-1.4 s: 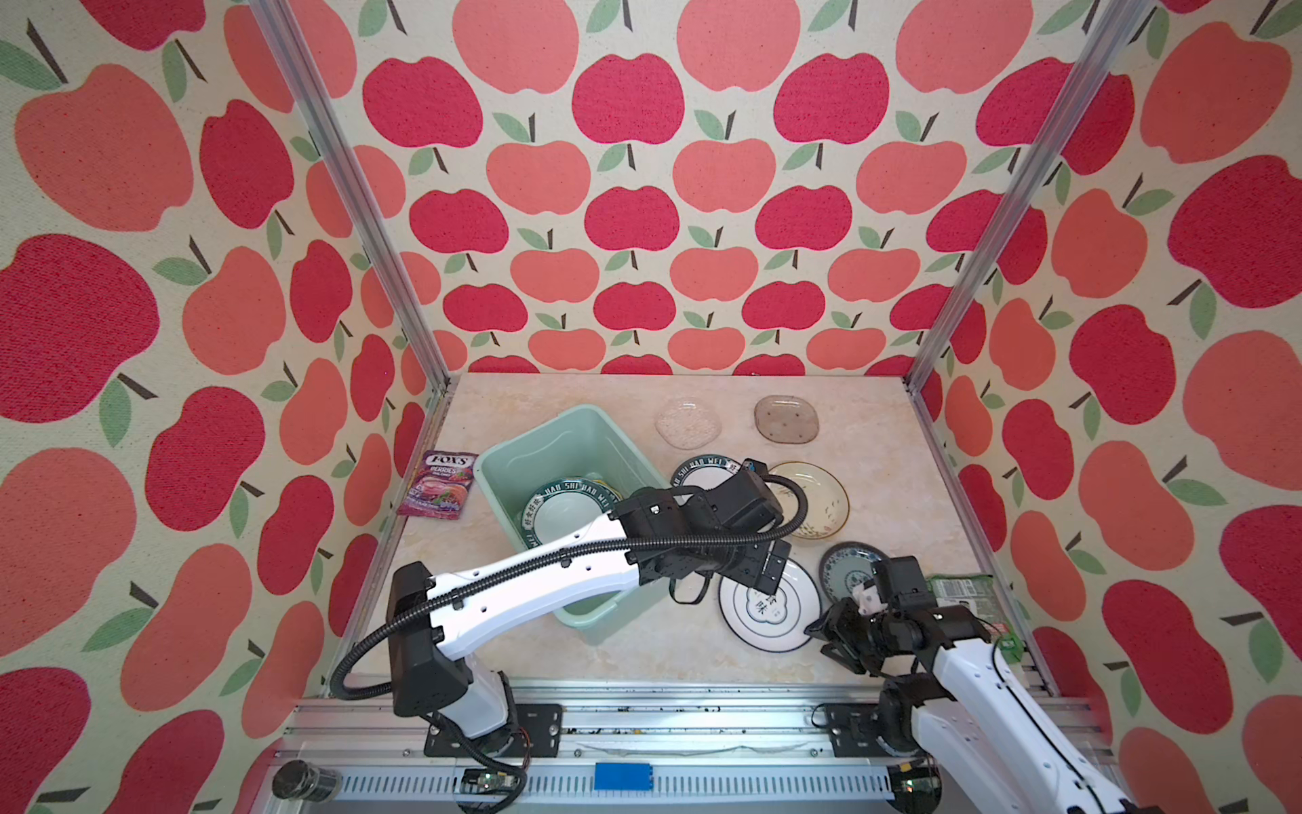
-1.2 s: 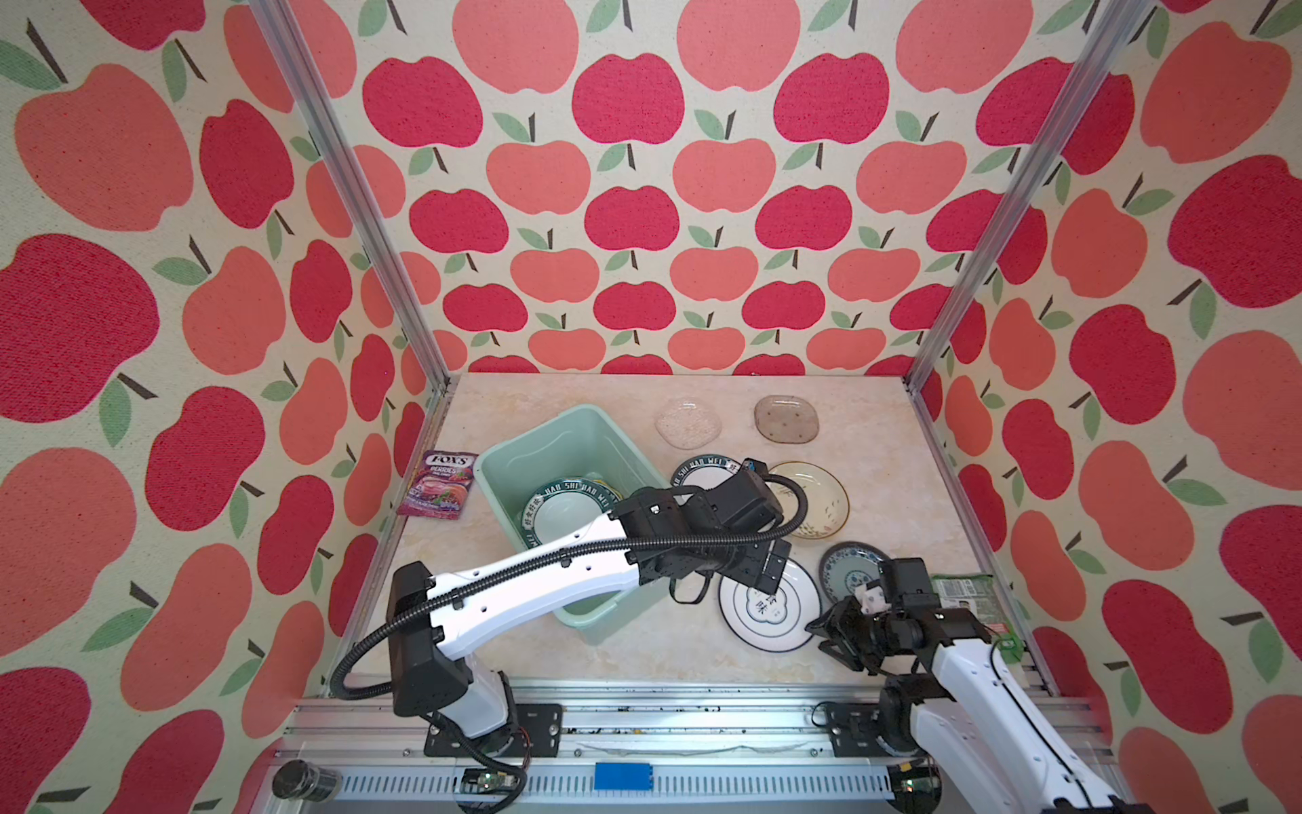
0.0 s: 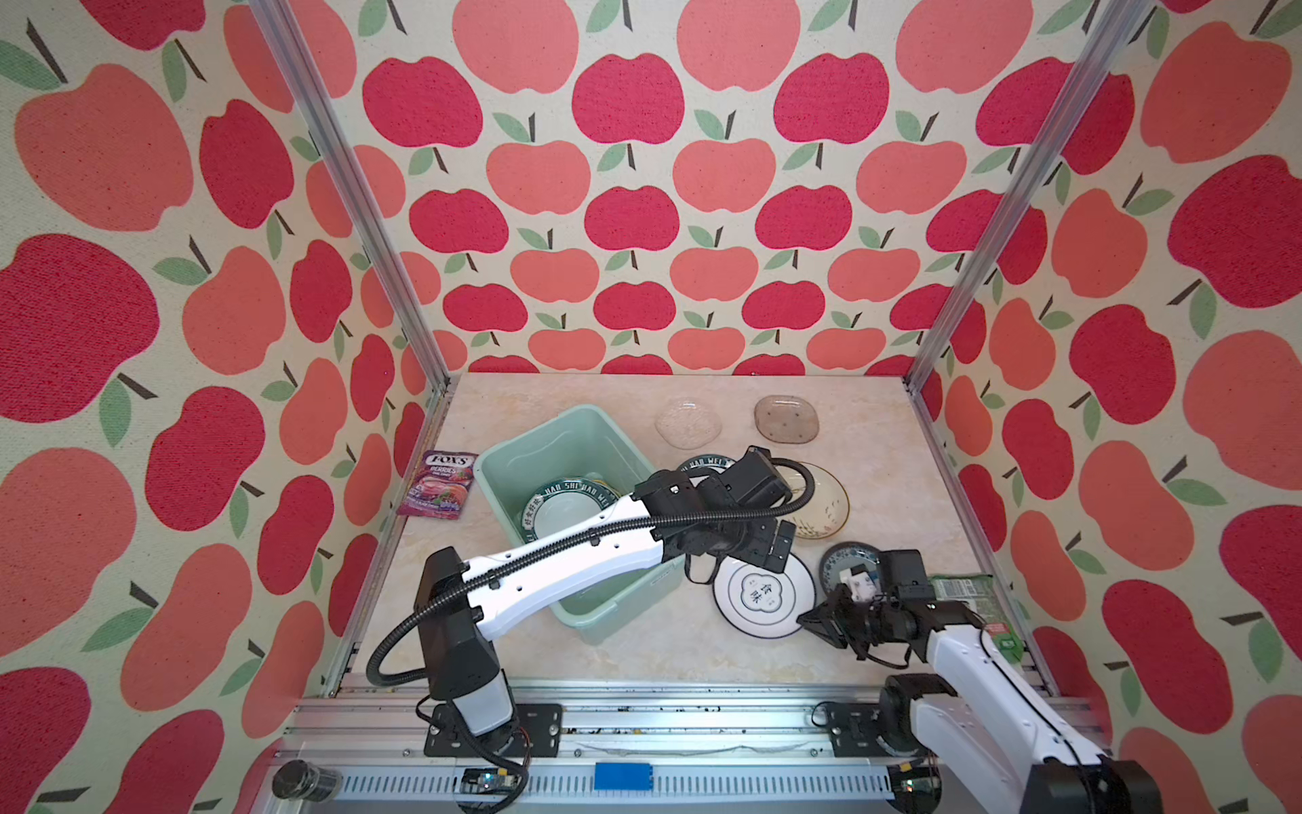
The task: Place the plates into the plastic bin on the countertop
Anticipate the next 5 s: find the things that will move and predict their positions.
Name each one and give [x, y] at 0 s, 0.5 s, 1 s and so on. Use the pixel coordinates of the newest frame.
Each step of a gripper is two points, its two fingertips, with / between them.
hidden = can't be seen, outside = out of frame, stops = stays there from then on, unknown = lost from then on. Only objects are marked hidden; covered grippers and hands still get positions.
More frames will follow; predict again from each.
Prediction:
white plate with thin dark rim: [763, 592] [768, 559] [774, 526] [779, 492] [775, 474] [773, 470] [771, 475] [758, 497] [753, 504] [732, 495] [706, 482]
robot's left gripper: [727, 527]/[786, 547] [726, 520]/[785, 538] [723, 507]/[783, 521] [695, 478]/[751, 482] [705, 481]/[736, 476] [722, 477]/[734, 474] [725, 478]/[728, 477] [712, 495]/[716, 494] [704, 503]/[707, 502] [669, 496]/[699, 487] [534, 492]/[574, 483]
robot's right gripper: [799, 621]/[800, 623] [804, 618]/[805, 619] [813, 594]/[814, 595] [817, 527]/[818, 529] [815, 512]/[816, 514] [813, 511]/[813, 513] [809, 516]/[809, 517] [805, 499]/[808, 507] [795, 501]/[795, 502] [793, 499]/[793, 500] [749, 479]/[750, 481]

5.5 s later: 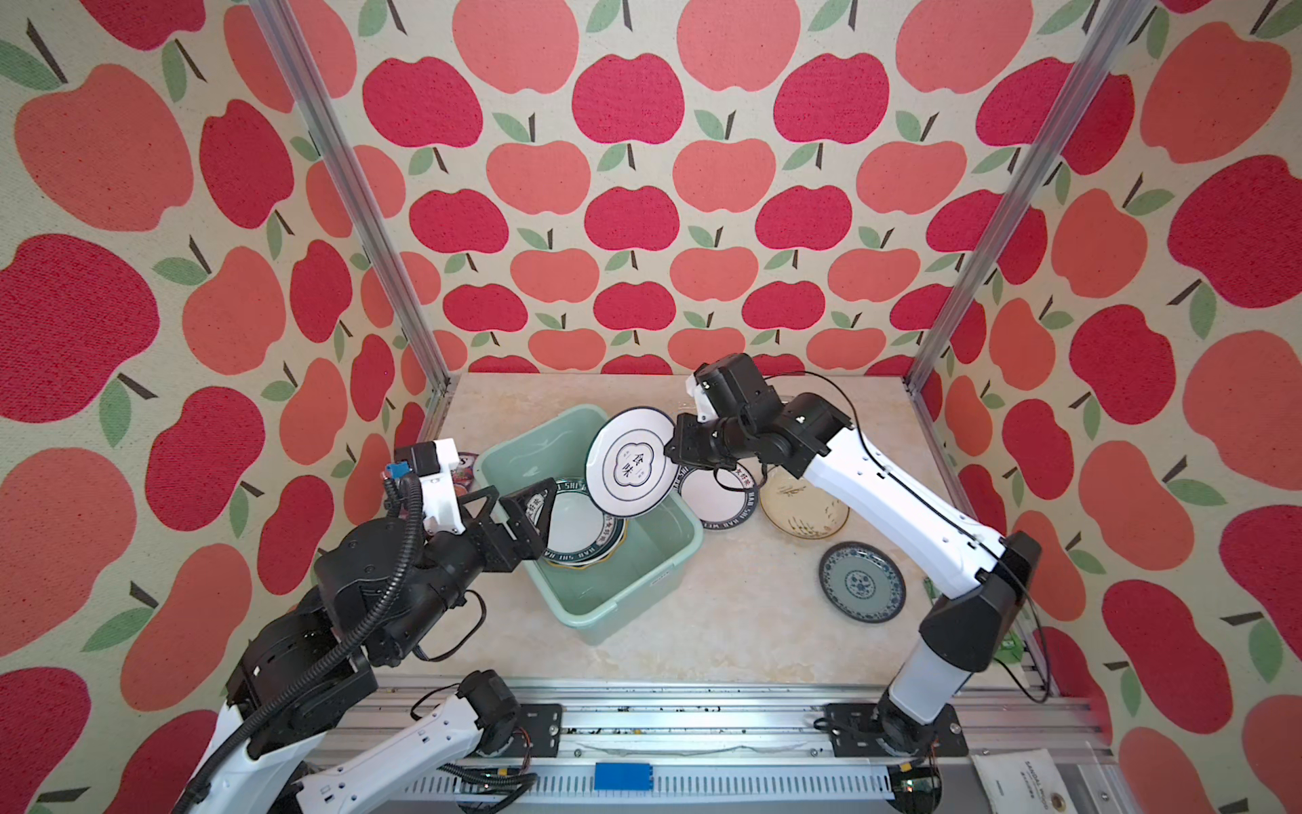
white plate with thin dark rim: [633, 462] [604, 488] [592, 502] [586, 510] stops
robot's left gripper: [499, 490]/[555, 484] [484, 486]/[546, 486] [482, 491]/[545, 494] [489, 488]/[553, 494] [487, 493]/[551, 499] [481, 499]/[546, 505] [480, 502]/[545, 507] [480, 503]/[546, 509] [485, 498]/[551, 504] [539, 477]/[602, 490] [615, 451]/[674, 475]
robot's right gripper: [666, 451]/[668, 451] [630, 474]/[632, 474] [614, 489]/[616, 489] [605, 492]/[608, 492] [590, 500]/[602, 501] [585, 506]/[601, 507] [601, 519]/[626, 519] [599, 516]/[628, 516] [588, 481]/[617, 482] [650, 417]/[679, 422] [731, 454]/[756, 462]

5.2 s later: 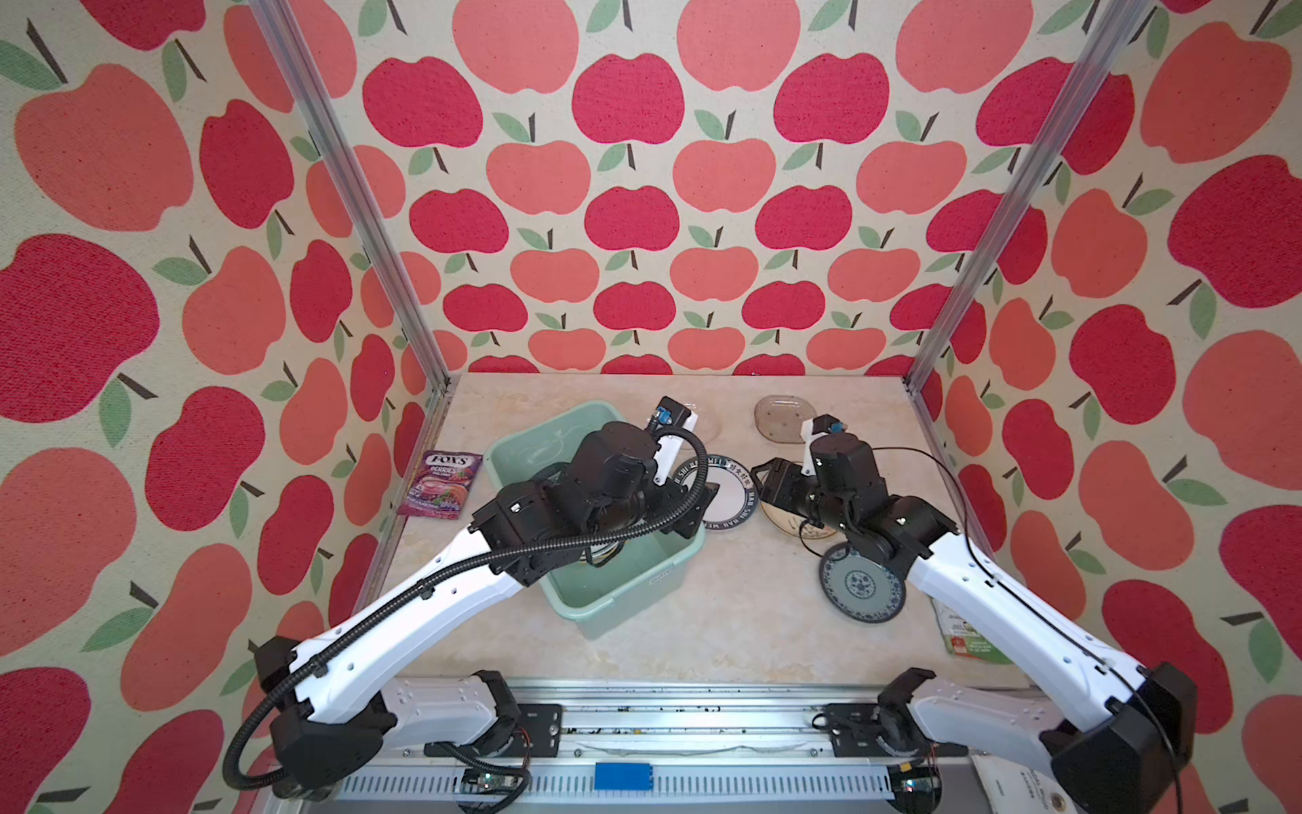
plate with green lettered rim: [714, 492] hidden [714, 492] [714, 492] [712, 489] [710, 486] [711, 481] [712, 473] [724, 459] [754, 439] [759, 453]
robot's left gripper: [660, 454]/[716, 488] [746, 475]/[798, 519] [750, 475]/[802, 521] [710, 468]/[768, 502] [689, 464]/[747, 494] [685, 467]/[742, 496] [682, 471]/[740, 499] [672, 475]/[732, 503] [650, 484]/[712, 509] [641, 488]/[703, 513] [627, 480]/[682, 486]
robot's right gripper: [752, 472]/[777, 481] [775, 520]/[795, 536] [753, 521]/[767, 541] [728, 524]/[740, 543] [720, 514]/[727, 532] [721, 517]/[724, 527] [722, 522]/[723, 523] [725, 525]/[725, 526] [729, 499]/[729, 500] [783, 472]/[784, 473] [788, 497]/[789, 498]

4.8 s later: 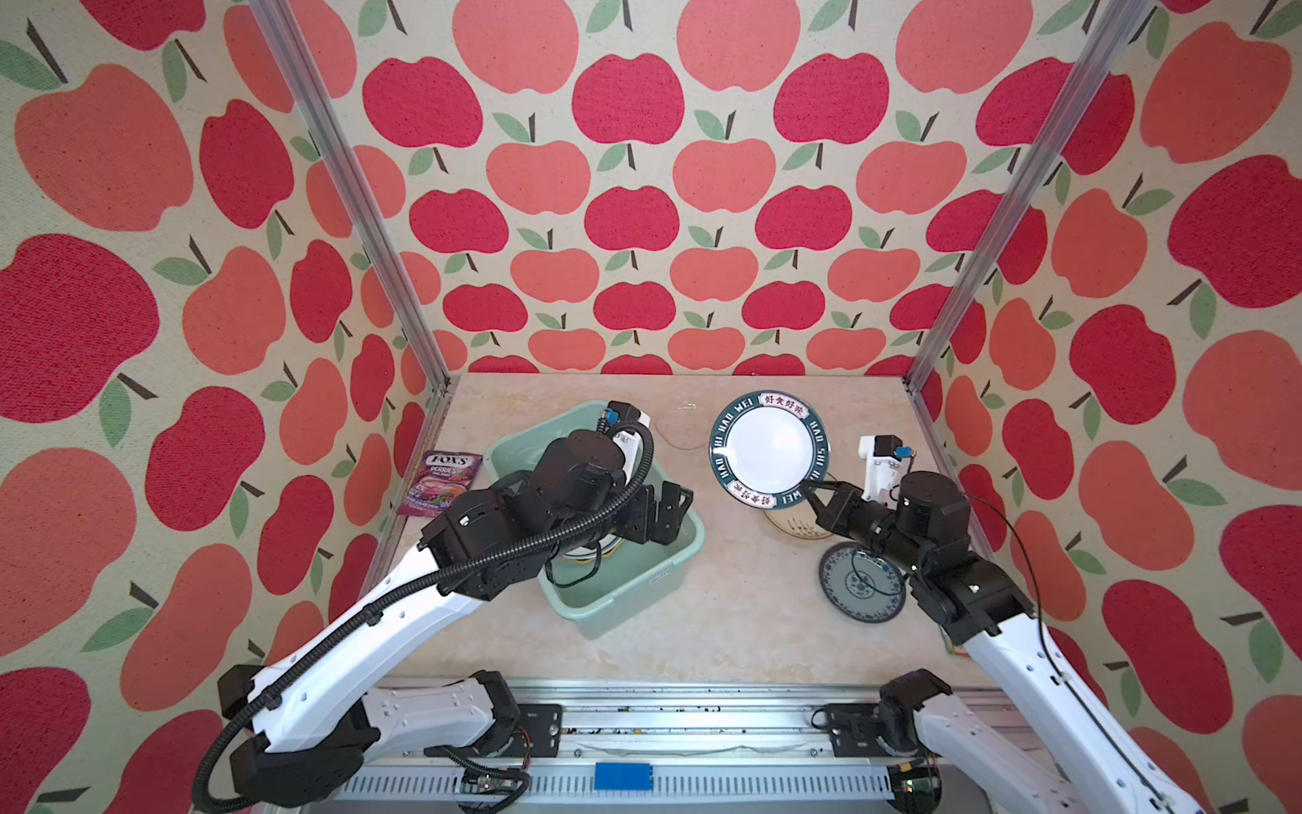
plate with green lettered rim: [769, 450] [743, 457] [724, 462] [723, 460] [722, 458] [726, 470] [728, 468] [716, 450] [656, 461] [605, 480] [592, 495]
robot's left gripper: [630, 481]/[690, 497] [633, 487]/[685, 488] [661, 483]/[690, 482] [675, 470]/[681, 470] [680, 469]/[683, 469] [685, 481]/[687, 480] [682, 481]/[690, 480] [607, 466]/[654, 469] [544, 466]/[604, 476] [521, 473]/[585, 483] [517, 475]/[581, 484]
robot's right gripper: [802, 484]/[803, 484] [771, 495]/[772, 496] [766, 493]/[766, 494] [760, 490]/[761, 491] [759, 483]/[762, 487] [757, 481]/[759, 481] [760, 476]/[760, 476] [751, 456]/[752, 456] [678, 439]/[681, 439] [625, 470]/[628, 469] [609, 481]/[611, 480]

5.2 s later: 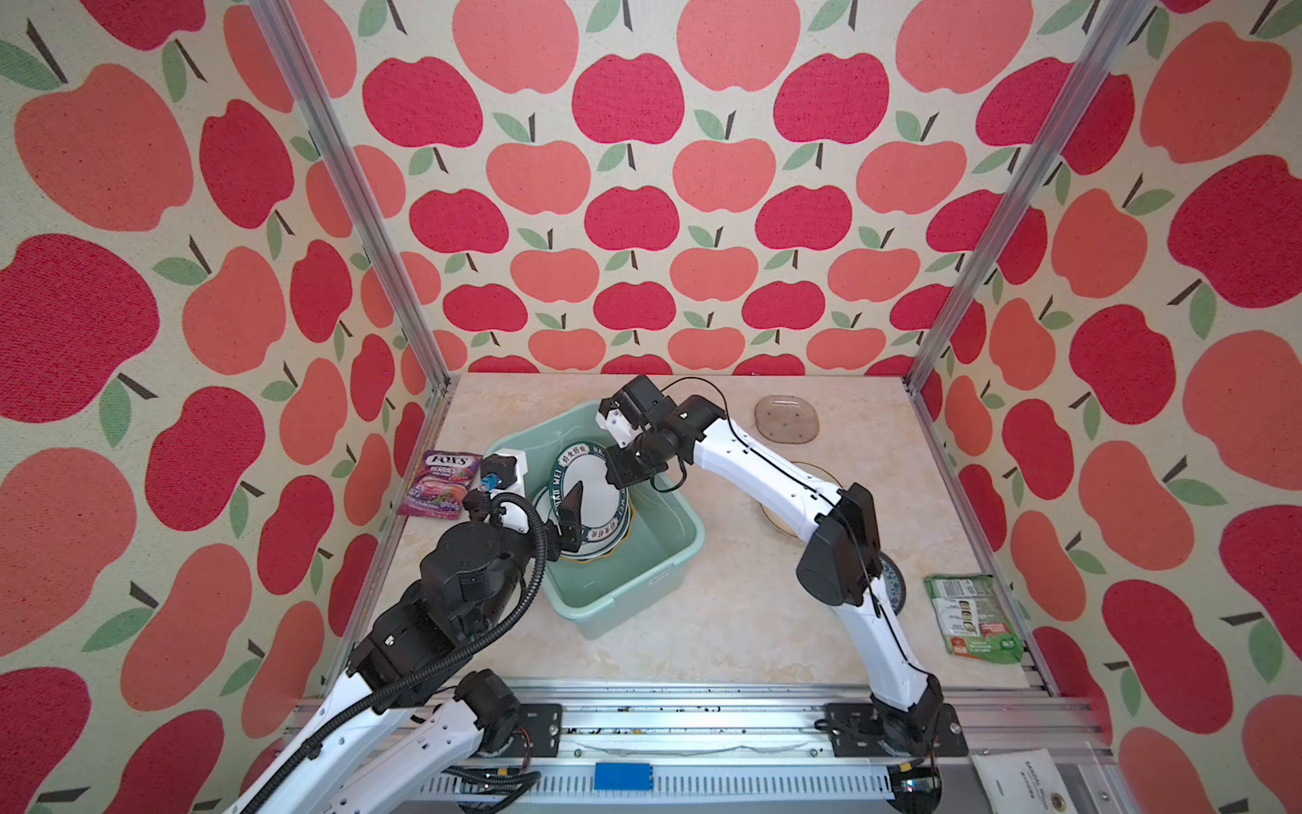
robot's left gripper: [516, 475]/[580, 485] [508, 475]/[573, 483] [499, 477]/[564, 485] [494, 479]/[560, 487] [492, 481]/[559, 489] [491, 480]/[558, 488] [490, 482]/[556, 489] [488, 483]/[554, 490] [474, 483]/[542, 491] [493, 467]/[559, 479] [584, 477]/[643, 496]
robot's right gripper: [607, 480]/[610, 479] [599, 475]/[602, 474] [587, 490]/[591, 489] [586, 494]/[598, 490] [587, 497]/[608, 491] [594, 508]/[619, 501] [596, 512]/[621, 504] [595, 514]/[625, 503] [592, 496]/[622, 484] [613, 457]/[644, 444] [750, 485]/[780, 481]

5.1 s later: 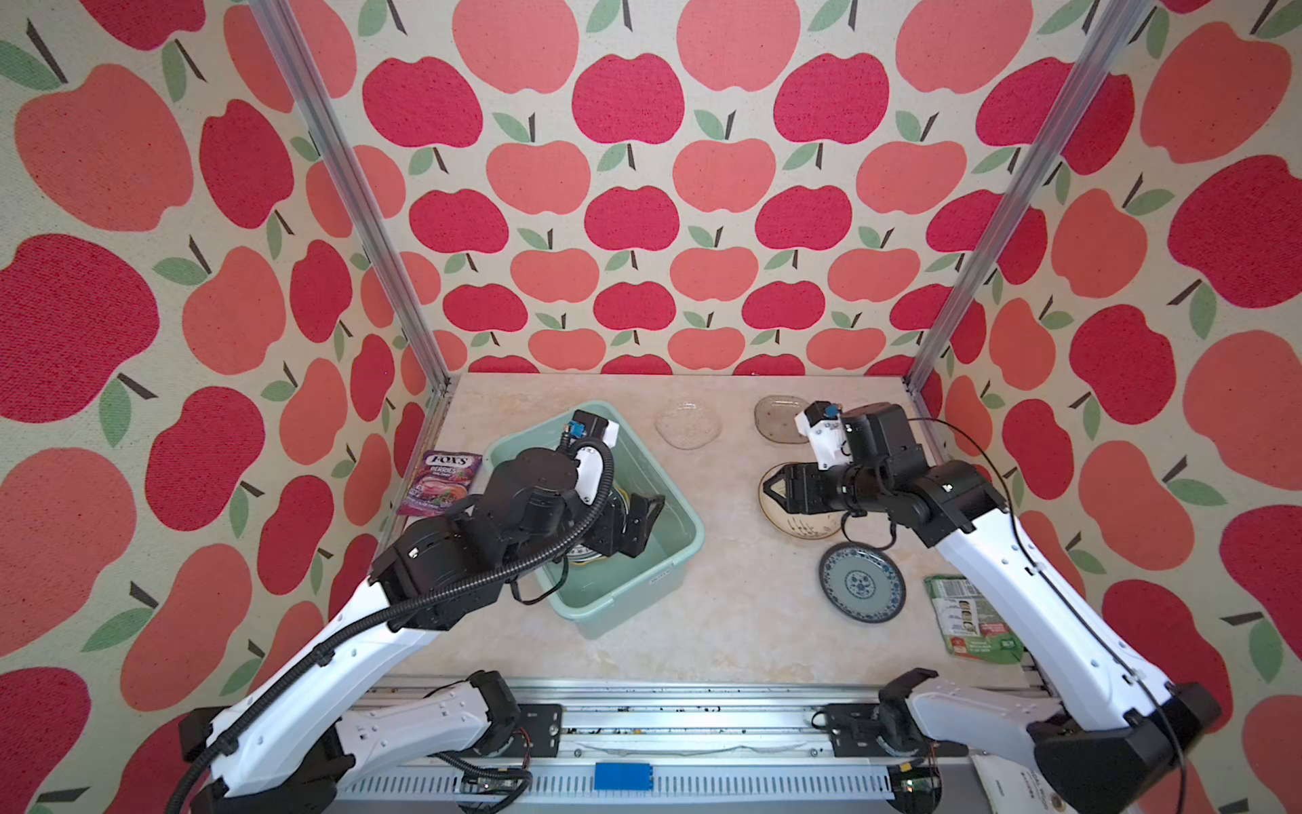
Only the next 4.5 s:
cream plate with plant motif: [804, 501] [804, 501] [804, 501] [804, 501] [803, 499] [801, 487] [790, 462] [737, 446] [692, 447] [641, 444]
robot's left gripper: [601, 478]/[660, 500] [712, 484]/[770, 514] [751, 489]/[807, 518] [726, 480]/[782, 503] [712, 474]/[769, 494] [698, 471]/[756, 490] [619, 461]/[677, 470] [521, 492]/[576, 478] [500, 520]/[554, 507] [498, 521]/[554, 518]
robot's right gripper: [764, 487]/[794, 485] [826, 492]/[850, 505] [845, 495]/[865, 513] [837, 494]/[854, 510] [835, 503]/[839, 507] [835, 508]/[837, 509] [830, 476]/[832, 478] [782, 452]/[785, 453] [738, 458]/[741, 460] [673, 453]/[676, 454]

